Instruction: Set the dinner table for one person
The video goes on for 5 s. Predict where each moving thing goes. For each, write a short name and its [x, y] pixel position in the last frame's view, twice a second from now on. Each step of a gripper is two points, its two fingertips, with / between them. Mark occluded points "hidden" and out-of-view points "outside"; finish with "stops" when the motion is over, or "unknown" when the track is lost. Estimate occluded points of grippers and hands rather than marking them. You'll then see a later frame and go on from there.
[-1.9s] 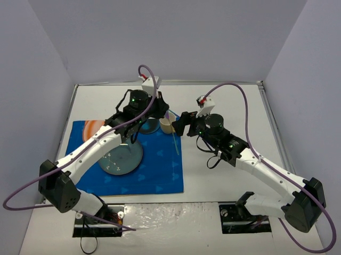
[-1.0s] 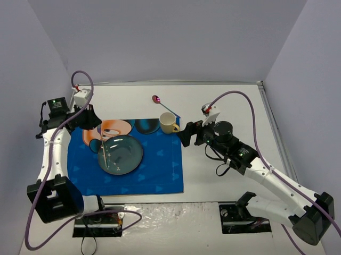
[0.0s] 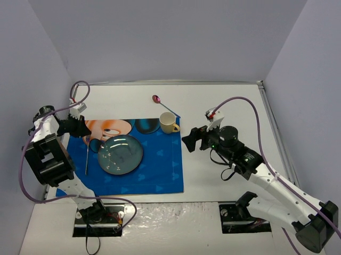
robot's left gripper: [92, 132]/[92, 132] [93, 135]/[93, 135] [94, 140]/[94, 140] [95, 141]/[95, 142] [93, 141]/[94, 141] [78, 129]/[87, 131] [73, 121]/[93, 122] [79, 130]/[101, 127] [83, 136]/[103, 133] stops
robot's right gripper: [183, 138]/[199, 131] [183, 139]/[198, 132] [182, 139]/[198, 133] [182, 139]/[198, 133] [183, 139]/[199, 133] [184, 138]/[200, 132] [184, 135]/[200, 130] [173, 103]/[189, 97] [165, 107]/[172, 101] [163, 111]/[168, 106] [170, 104]/[170, 104]

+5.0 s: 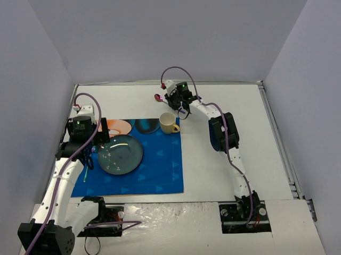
iridescent metal spoon: [167, 103] [194, 103] [202, 121] [197, 132] [176, 142] [156, 151] [154, 156] [152, 159] stops
robot's left gripper: [83, 137]/[104, 134] [85, 137]/[105, 135] [85, 136]/[106, 134] [85, 136]/[105, 133] [80, 137]/[101, 134] [73, 138]/[95, 133] [71, 139]/[93, 133] [72, 139]/[93, 133] stops
robot's right gripper: [169, 105]/[169, 104] [192, 101]/[192, 101] [201, 120]/[201, 120] [196, 136]/[196, 136] [177, 146]/[177, 146] [156, 154]/[156, 154] [154, 158]/[154, 158] [154, 161]/[154, 161] [152, 162]/[152, 162] [152, 162]/[152, 162] [151, 159]/[155, 159]

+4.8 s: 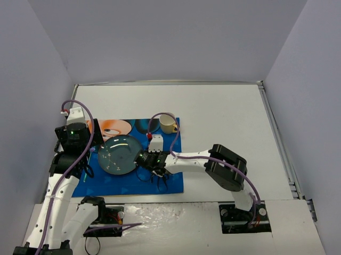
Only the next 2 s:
robot's left gripper: [73, 139]/[95, 134] [66, 137]/[89, 131] [41, 156]/[68, 146] [46, 165]/[71, 155] [44, 169]/[69, 159]
robot's right gripper: [151, 162]/[154, 162] [160, 132]/[172, 132] [225, 117]/[248, 123] [243, 127]/[266, 133] [247, 128]/[271, 135]

